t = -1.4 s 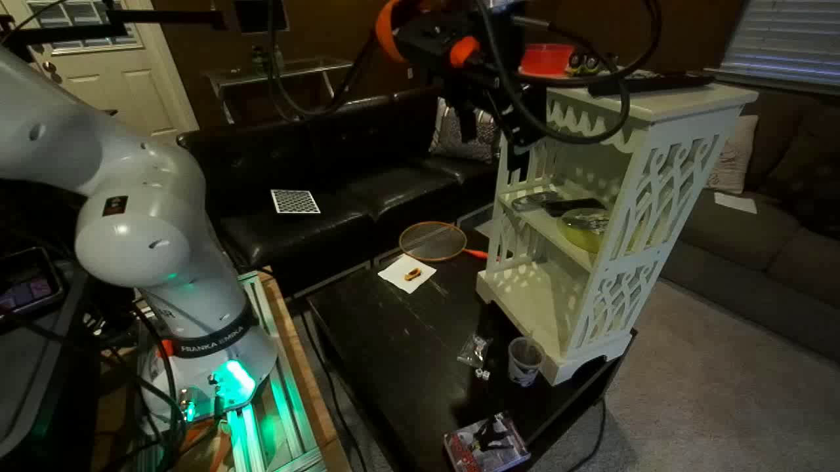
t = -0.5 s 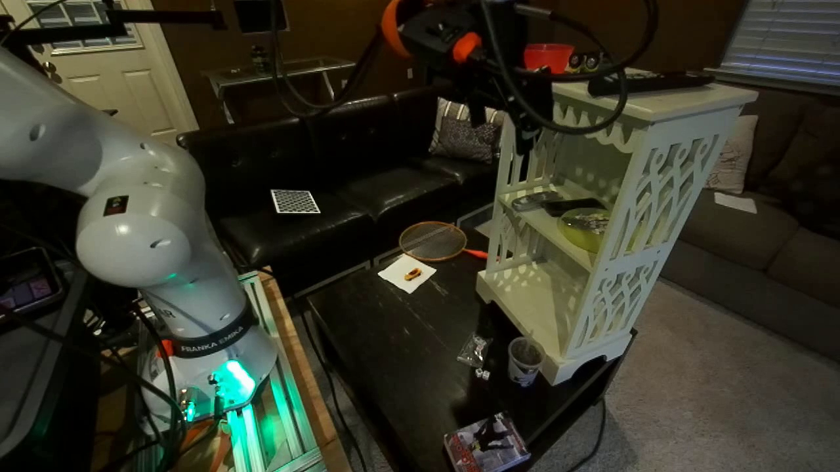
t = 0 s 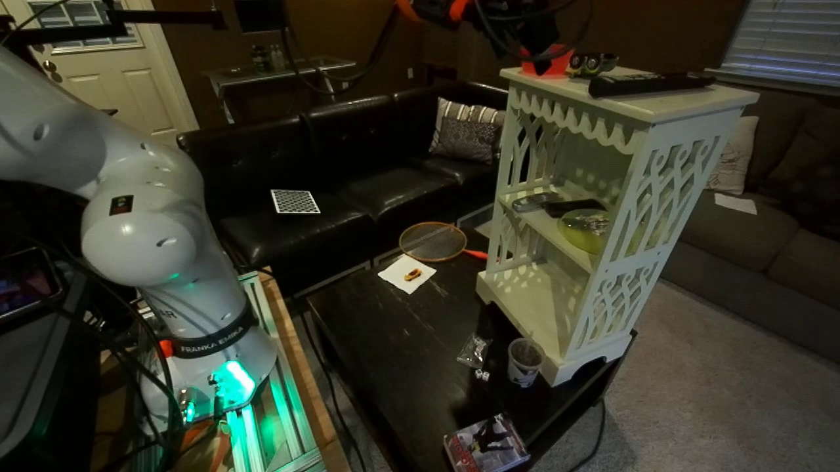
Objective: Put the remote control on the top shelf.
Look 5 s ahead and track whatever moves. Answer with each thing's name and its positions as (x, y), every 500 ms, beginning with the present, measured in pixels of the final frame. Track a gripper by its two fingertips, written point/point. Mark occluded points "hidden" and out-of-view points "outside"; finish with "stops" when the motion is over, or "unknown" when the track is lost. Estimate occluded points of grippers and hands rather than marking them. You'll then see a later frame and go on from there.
long black remote control: (651, 84) (651, 84) (651, 84) (651, 84) (651, 84) (651, 84) (651, 84) (653, 84) (657, 84) (653, 77) (644, 66)
gripper: (548, 67)/(510, 53) (553, 58)/(517, 44) (567, 43)/(534, 38) (590, 50)/(557, 46) (600, 71)/(564, 65) (629, 53)/(588, 50) (635, 66)/(595, 62) (632, 93)/(594, 86) (631, 89)/(608, 84) (634, 86)/(613, 79) (621, 66)/(600, 57)

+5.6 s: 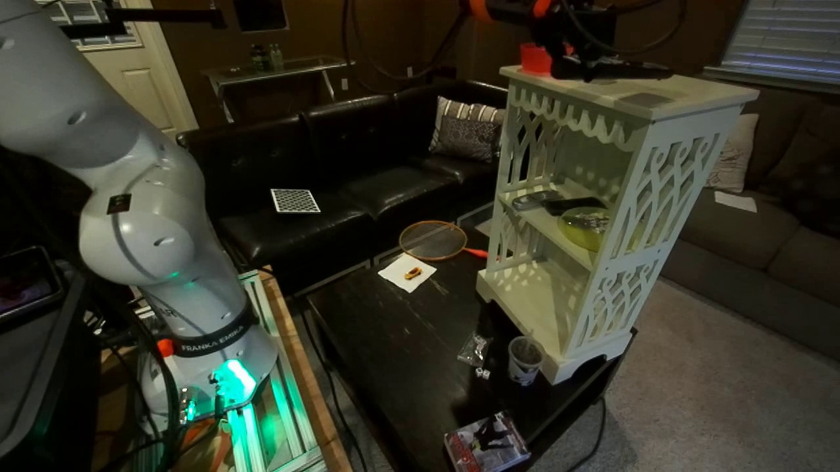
long black remote control: (613, 69) (554, 82) (509, 108) (489, 129) (487, 146) (485, 162) (489, 173) (494, 168) (499, 178) (511, 182) (528, 183)
gripper: (594, 77)/(567, 70) (542, 93)/(510, 90) (510, 122)/(478, 120) (476, 158)/(448, 153) (486, 162)/(463, 153) (486, 162)/(464, 152) (472, 180)/(455, 169) (476, 180)/(463, 168) (475, 190)/(464, 178) (484, 200)/(476, 187) (504, 195)/(496, 183)

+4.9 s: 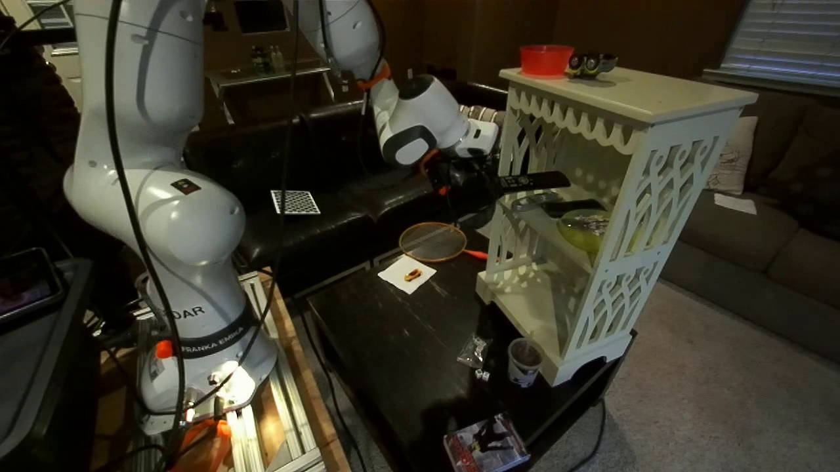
long black remote control: (528, 182) (530, 183) (521, 153) (535, 173) (543, 180) (547, 181) (551, 181) (552, 182) (552, 190) stops
gripper: (502, 193)/(494, 181) (504, 193)/(496, 181) (502, 165)/(494, 152) (515, 188)/(507, 174) (521, 193)/(513, 179) (525, 194)/(517, 180) (532, 194)/(524, 181) (528, 195)/(519, 183) (533, 201)/(523, 189) (535, 200)/(519, 182) (540, 194)/(523, 175)

